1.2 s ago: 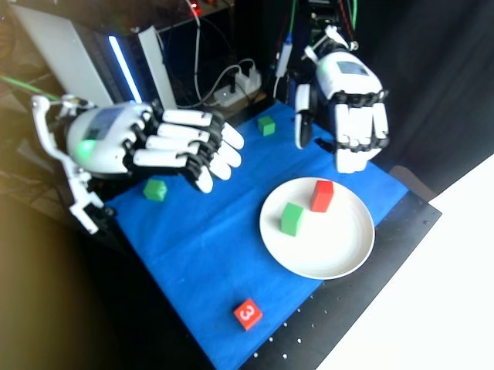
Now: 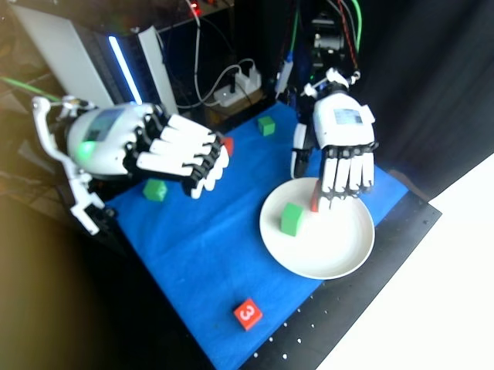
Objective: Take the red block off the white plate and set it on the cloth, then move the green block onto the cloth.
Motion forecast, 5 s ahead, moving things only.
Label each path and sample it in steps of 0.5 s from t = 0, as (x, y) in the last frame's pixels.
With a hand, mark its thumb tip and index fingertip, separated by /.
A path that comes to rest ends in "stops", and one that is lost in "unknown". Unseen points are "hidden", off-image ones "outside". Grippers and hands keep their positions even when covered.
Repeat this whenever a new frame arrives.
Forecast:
red rectangular block: (322, 196) (319, 189) (315, 180) (301, 146) (283, 128) (269, 136) (260, 152) stops
left robot hand: (188, 141)/(224, 152) (188, 141)/(224, 152) (188, 142)/(225, 153) (187, 143)/(223, 155) (186, 144)/(222, 156) (185, 146)/(221, 157) (185, 156)/(222, 169) (212, 177)/(250, 187) (265, 193)/(299, 193) (286, 204)/(316, 204) (290, 210)/(319, 214)
right robot hand: (296, 177)/(324, 208) (305, 173)/(322, 197) (306, 169)/(316, 183) (290, 134)/(300, 142) (272, 113)/(279, 119) (256, 108)/(269, 122) (256, 107)/(282, 128) (282, 111)/(318, 131) (296, 113)/(334, 132) (299, 113)/(332, 132) (298, 112)/(329, 130)

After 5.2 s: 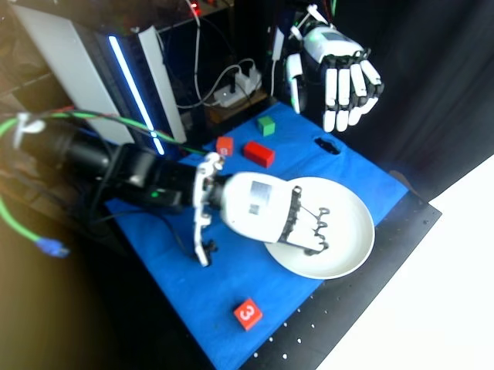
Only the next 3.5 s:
left robot hand: (292, 212)/(320, 218) (288, 209)/(313, 214) (283, 206)/(307, 209) (258, 195)/(280, 197) (219, 180)/(238, 179) (198, 175)/(216, 173) (189, 177)/(214, 176) (194, 166)/(244, 166)
right robot hand: (297, 111)/(328, 129) (299, 111)/(330, 128) (302, 112)/(332, 127) (305, 110)/(329, 120) (309, 106)/(322, 109) (304, 105)/(336, 117) (303, 105)/(332, 117) (310, 105)/(324, 116)

